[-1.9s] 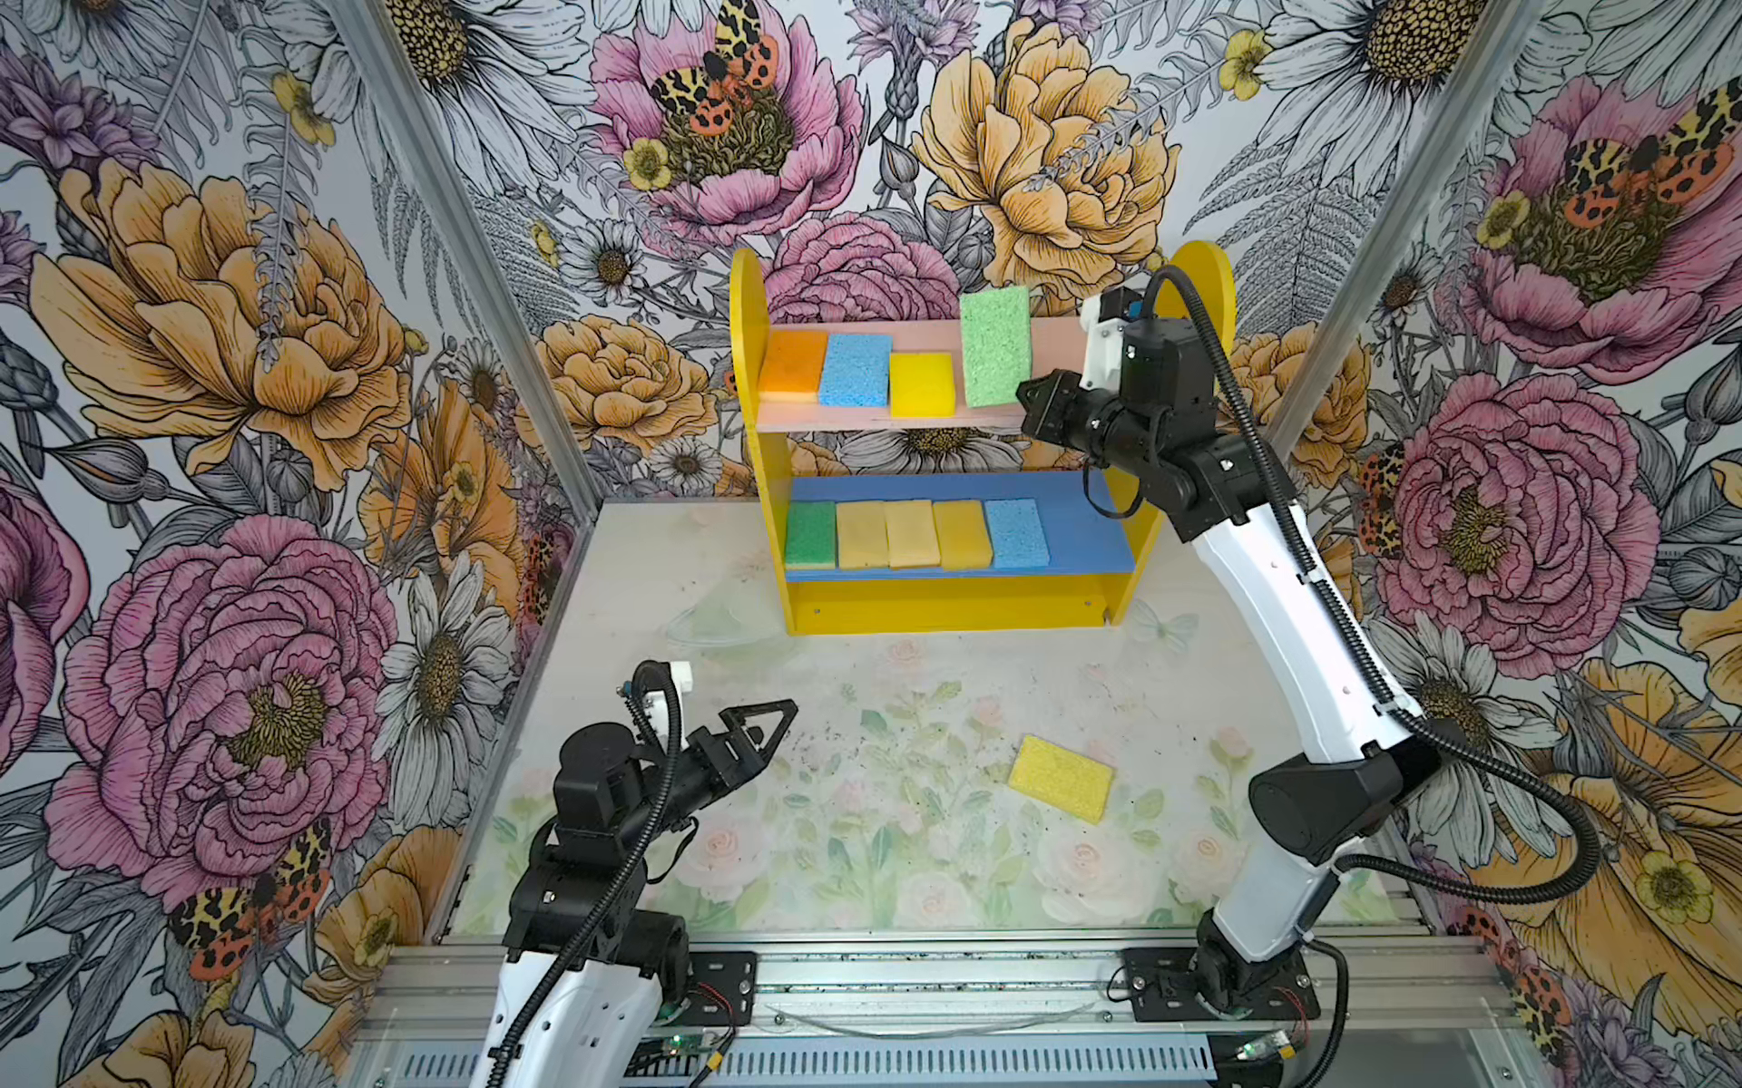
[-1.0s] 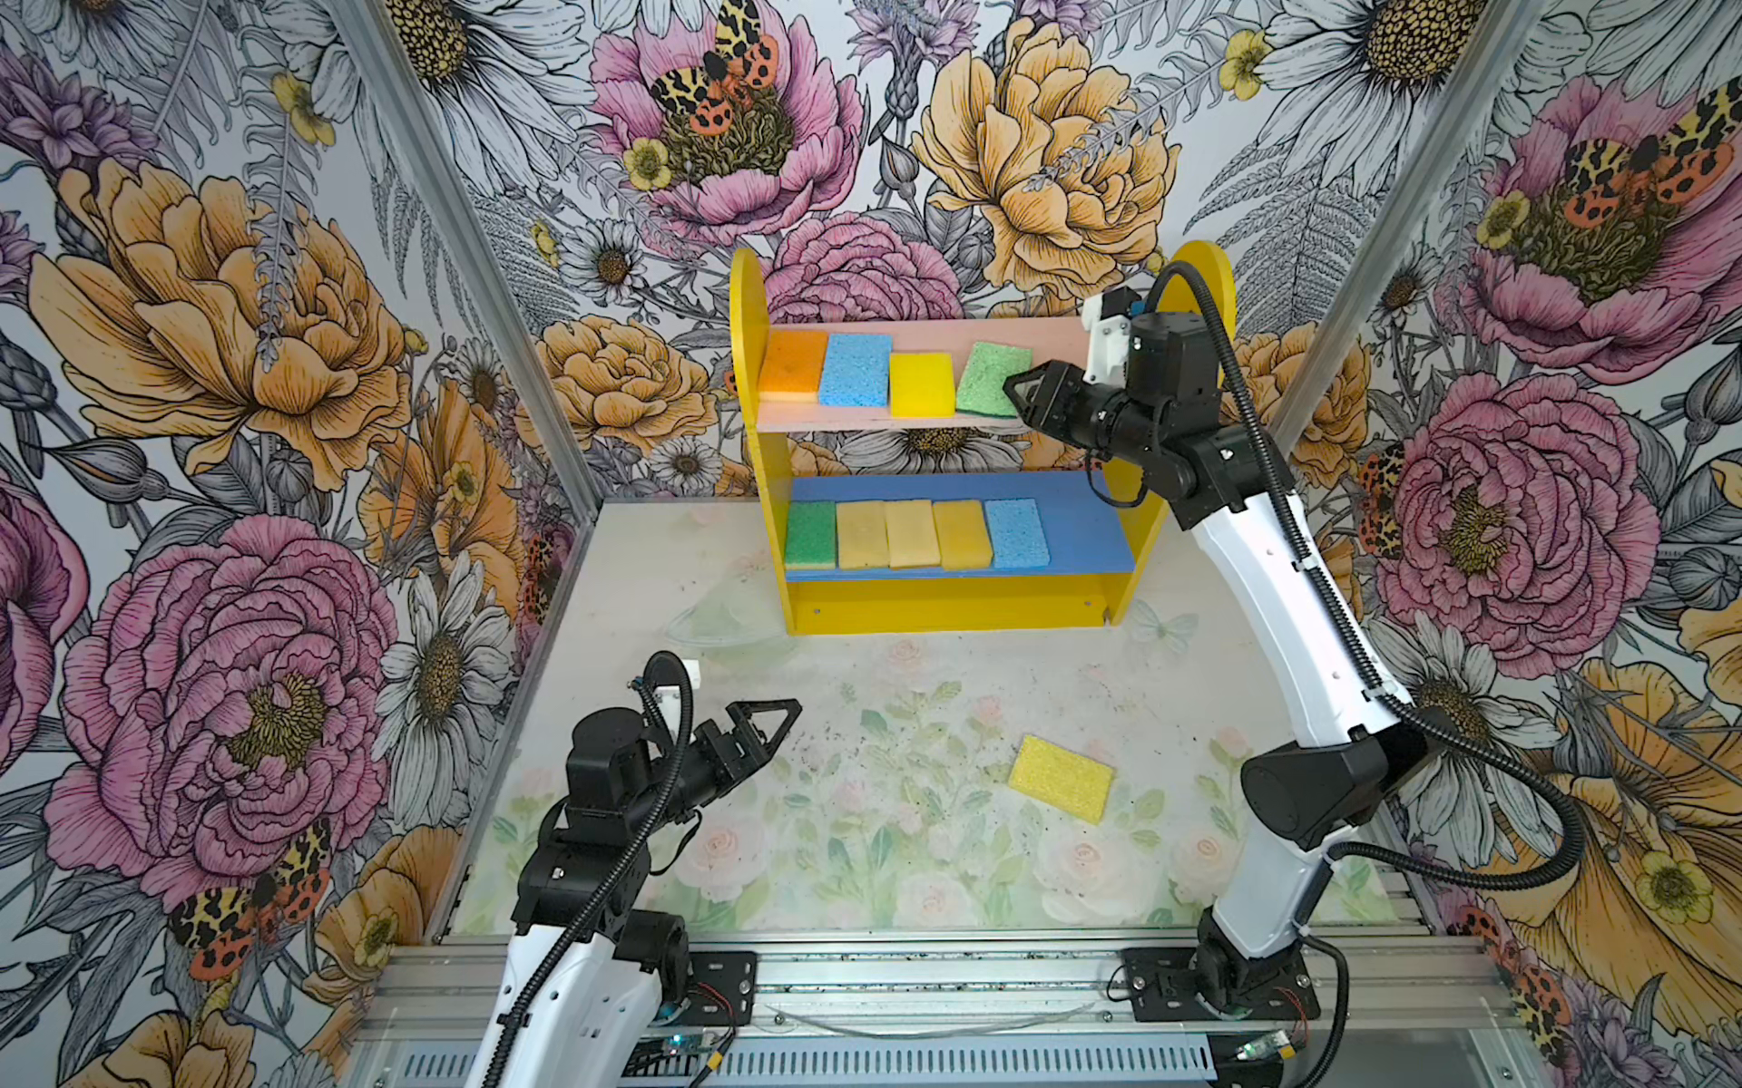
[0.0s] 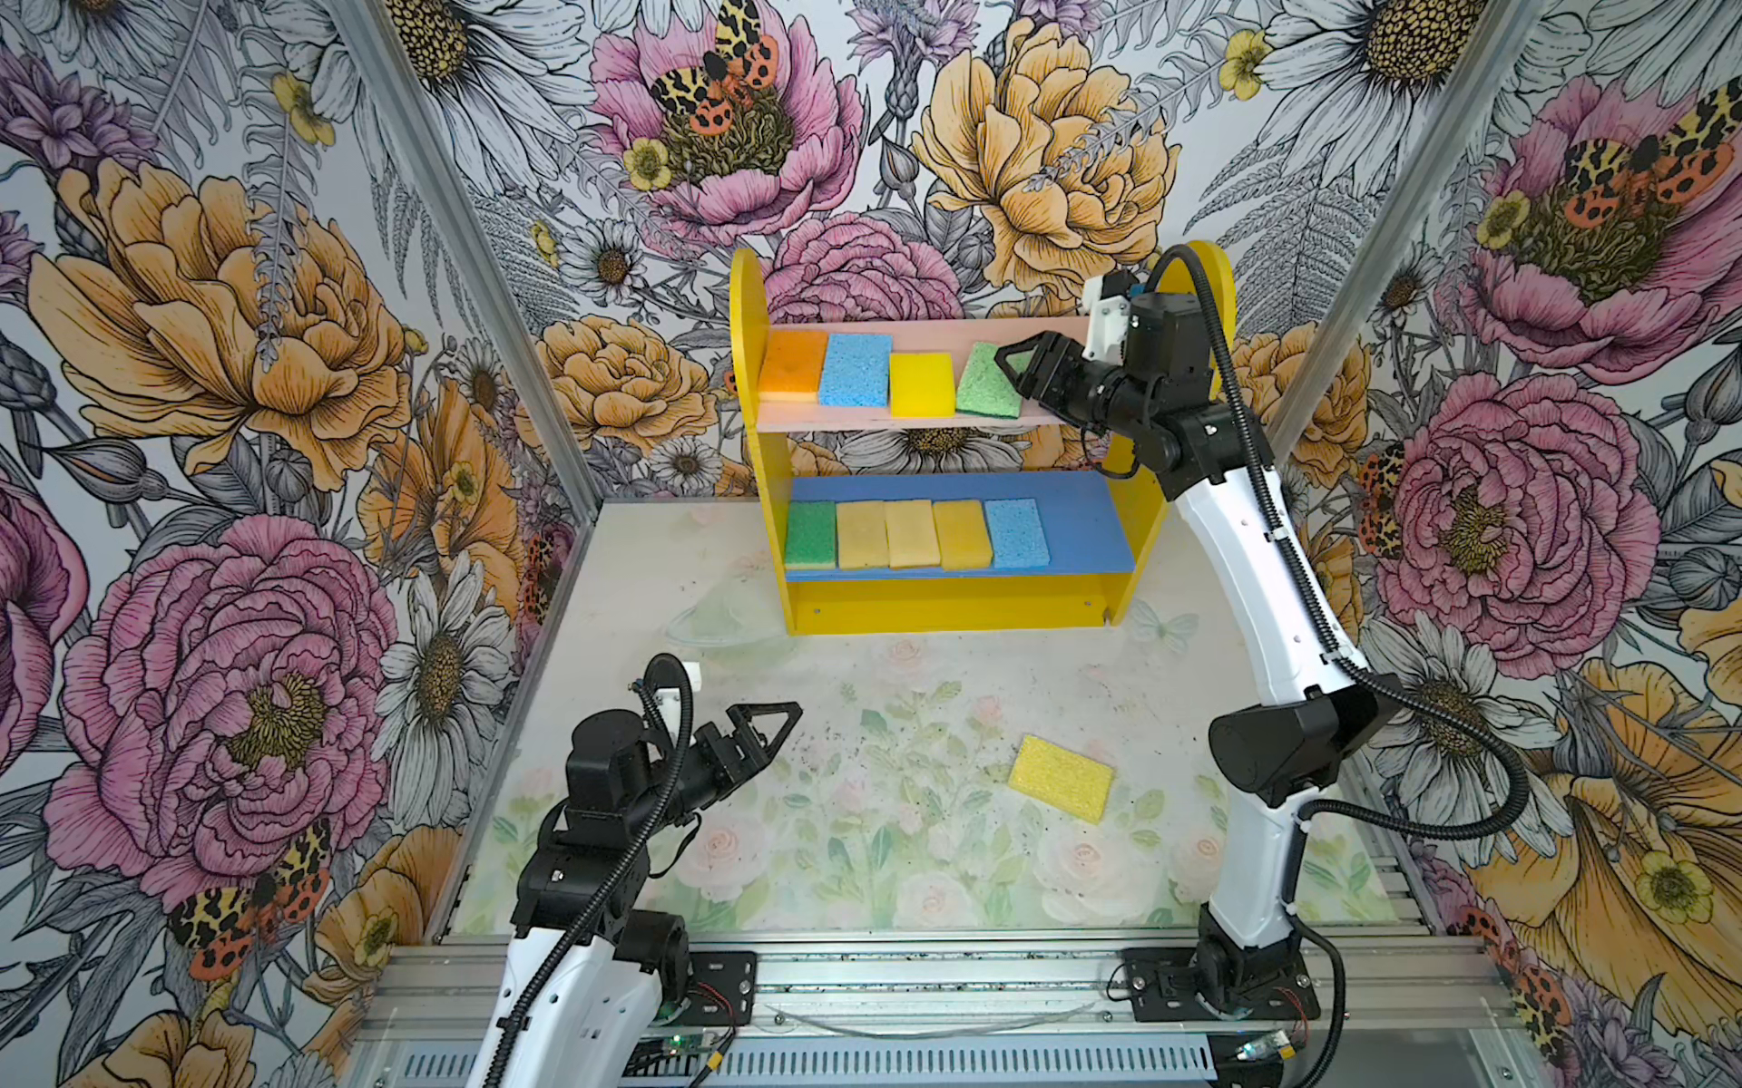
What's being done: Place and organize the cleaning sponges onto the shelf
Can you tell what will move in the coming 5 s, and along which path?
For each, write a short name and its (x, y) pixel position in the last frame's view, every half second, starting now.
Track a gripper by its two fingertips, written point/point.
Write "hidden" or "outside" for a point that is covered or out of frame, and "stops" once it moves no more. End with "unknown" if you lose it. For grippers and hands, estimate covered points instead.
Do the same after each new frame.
pale yellow sponge: (1062, 778) (1062, 778) (1062, 778) (1062, 778) (1062, 778) (1060, 779) (1038, 786) (1021, 787) (999, 779) (963, 767) (927, 756)
robot's left gripper: (765, 738)/(798, 709) (767, 739)/(799, 711) (783, 747)/(816, 722) (856, 809)/(896, 781) (894, 796)/(936, 771) (889, 801)/(932, 774) (882, 817)/(928, 789) (889, 817)/(934, 789) (891, 812)/(934, 783) (896, 801)/(936, 773) (900, 768)/(926, 746)
robot's right gripper: (999, 354)/(1030, 373) (992, 342)/(1022, 362) (1035, 364)/(1073, 378) (1057, 689)/(1098, 703) (1057, 753)/(1104, 769) (1061, 741)/(1107, 758) (1033, 779)/(1078, 794) (1021, 796)/(1062, 805) (1036, 801)/(1046, 803) (1023, 771)/(1024, 772) (960, 765)/(960, 765)

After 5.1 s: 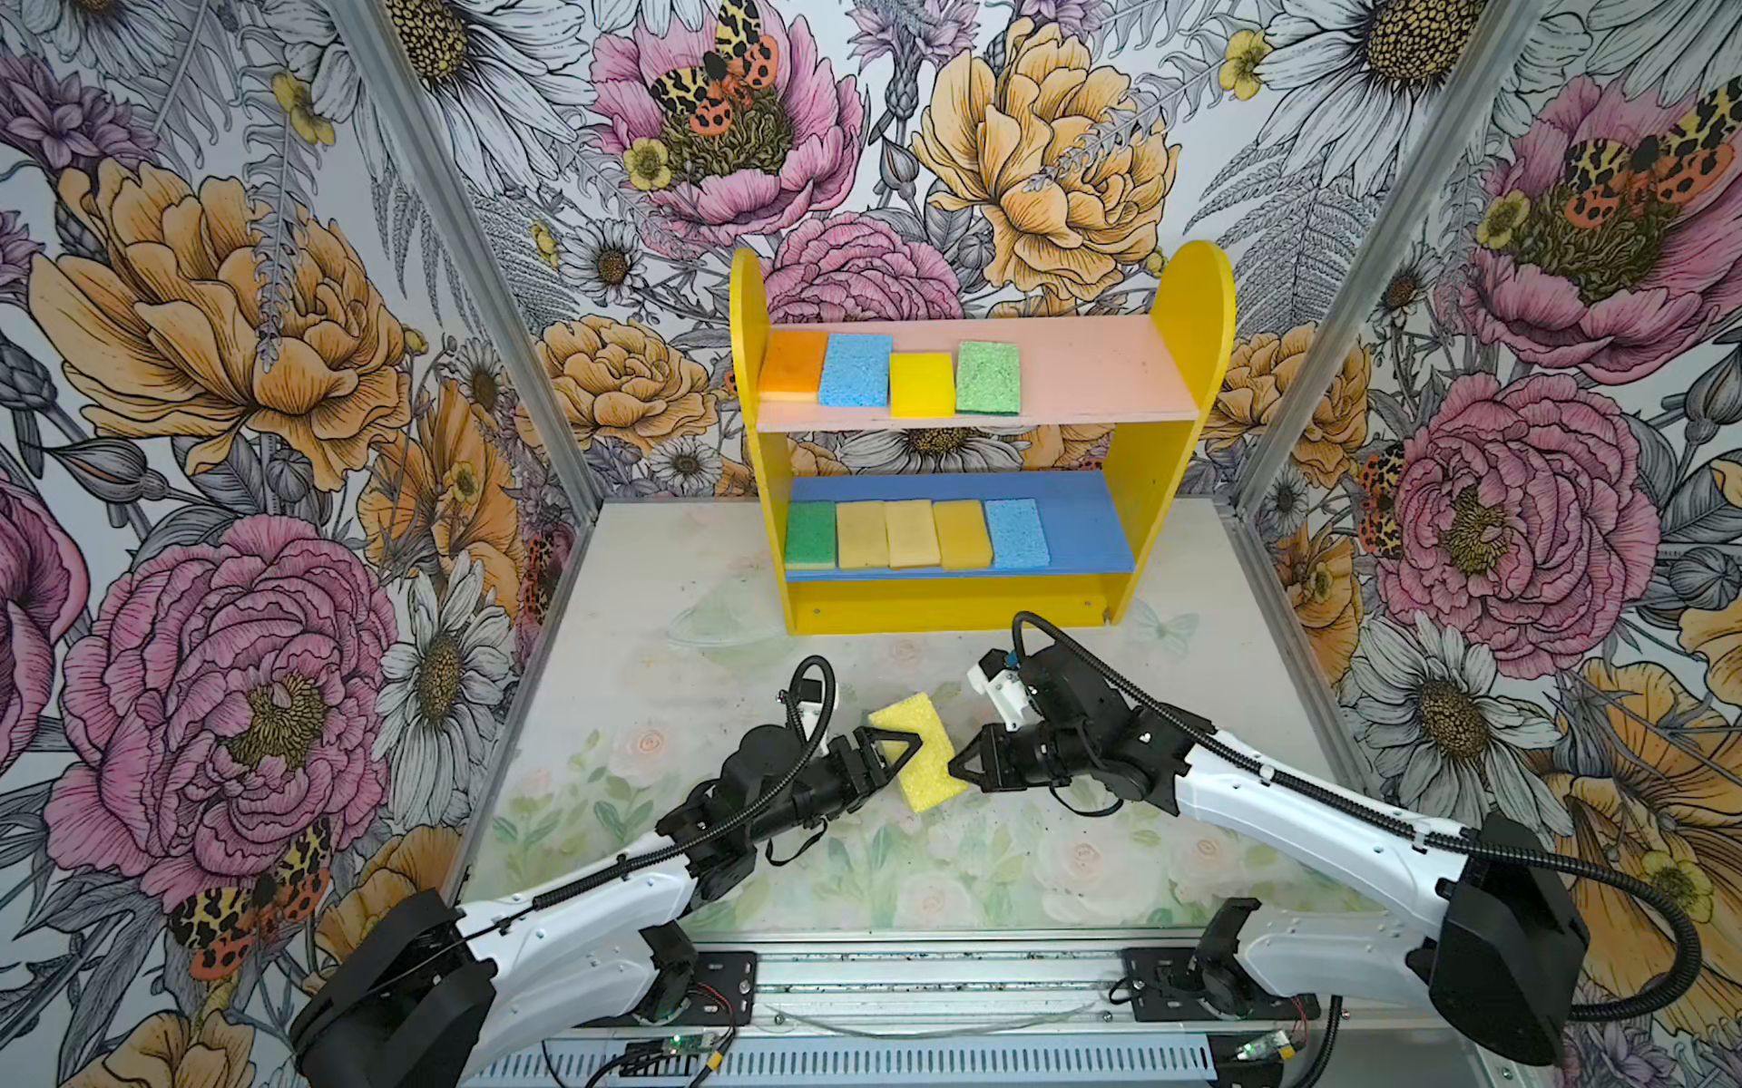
pale yellow sponge: (920, 753) (900, 760) (891, 762) (883, 760) (879, 759) (876, 760) (871, 756) (863, 743) (858, 738) (860, 731) (866, 715)
robot's left gripper: (897, 760)/(919, 741) (879, 752)/(882, 749) (875, 750)/(876, 749) (864, 747)/(865, 746) (862, 749)/(863, 748) (860, 751)/(861, 750) (853, 744)/(853, 743) (846, 733)/(847, 732) (843, 728)/(843, 727) (834, 741)/(845, 722) (823, 756)/(843, 727)
robot's right gripper: (952, 768)/(953, 768) (927, 779)/(928, 779) (920, 778)/(922, 777) (911, 772)/(918, 771) (900, 768)/(925, 765) (904, 742)/(948, 739) (902, 754)/(937, 752) (891, 759)/(917, 759) (888, 764)/(904, 765) (895, 762)/(895, 762) (903, 743)/(903, 743)

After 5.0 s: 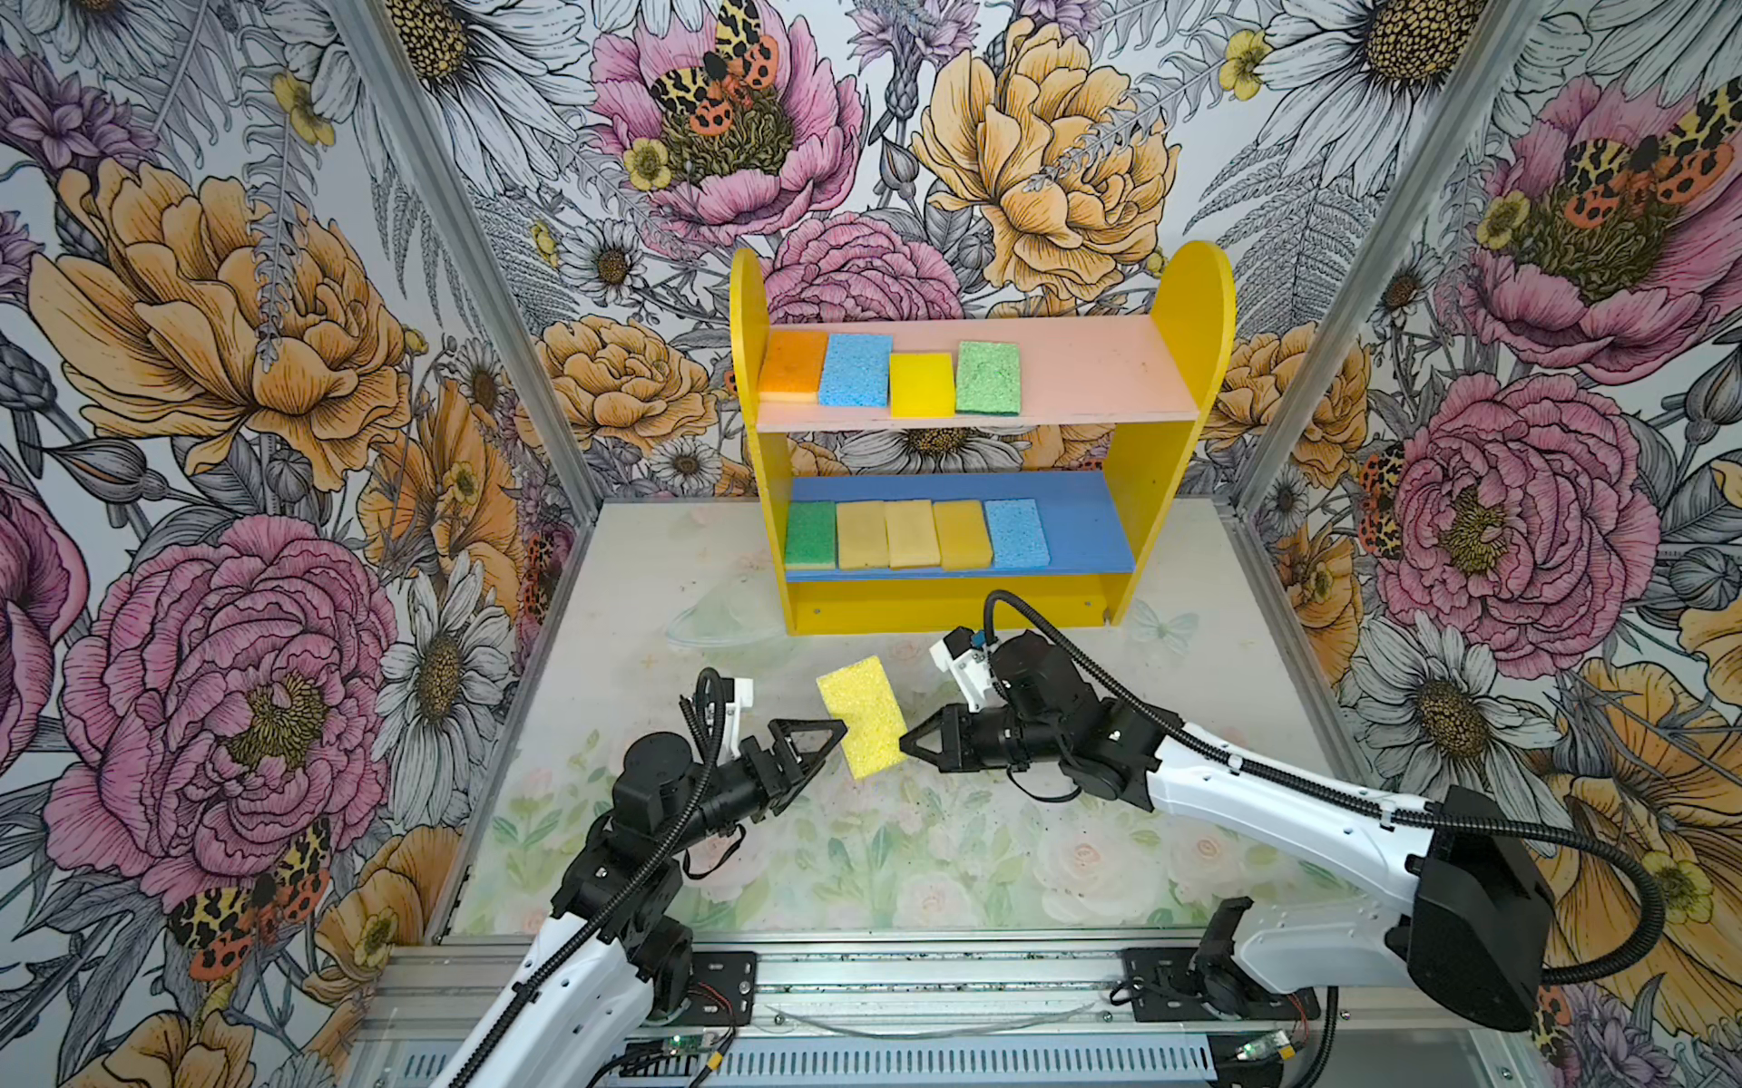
pale yellow sponge: (866, 715) (874, 685) (882, 664) (1009, 476) (1106, 330) (1086, 347) (1065, 364) (1048, 378) stops
robot's left gripper: (823, 756)/(843, 727) (807, 755)/(828, 726) (792, 736)/(811, 711) (780, 732)/(797, 706) (778, 747)/(801, 719) (778, 753)/(804, 724) (777, 752)/(804, 722) (777, 756)/(805, 726) (770, 754)/(797, 724) (734, 751)/(772, 714) (669, 732)/(720, 689)
robot's right gripper: (903, 743)/(903, 743) (911, 716)/(912, 716) (920, 692)/(921, 692) (1035, 520)/(1036, 520) (1124, 381)/(1125, 381) (1091, 394)/(1092, 394) (1076, 392)/(1083, 395) (1067, 388)/(1096, 400) (1084, 418)/(1121, 429) (1080, 554)/(1121, 565) (1115, 623)/(1189, 628)

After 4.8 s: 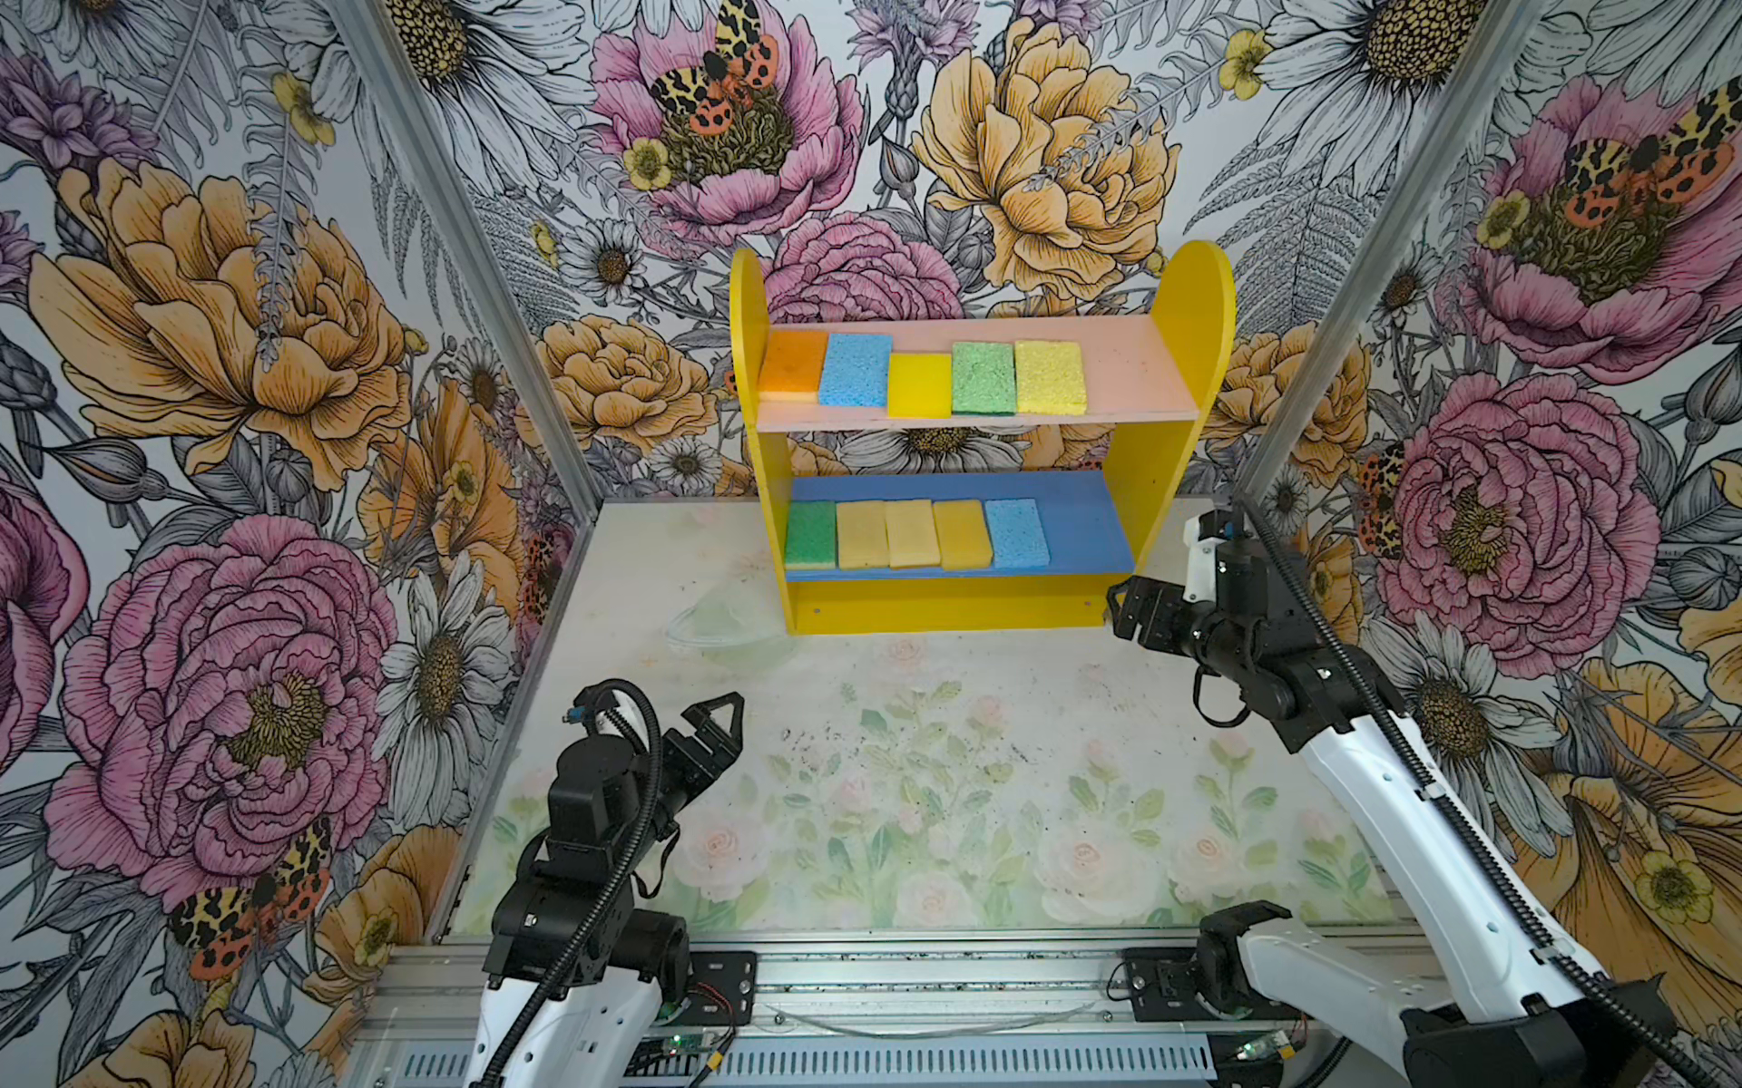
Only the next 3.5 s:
robot's left gripper: (695, 740)/(739, 699) (636, 718)/(698, 674) (604, 689)/(678, 655) (627, 671)/(697, 651) (654, 639)/(721, 632) stops
robot's right gripper: (1112, 592)/(1176, 605) (1119, 648)/(1190, 650) (1128, 630)/(1198, 633) stops

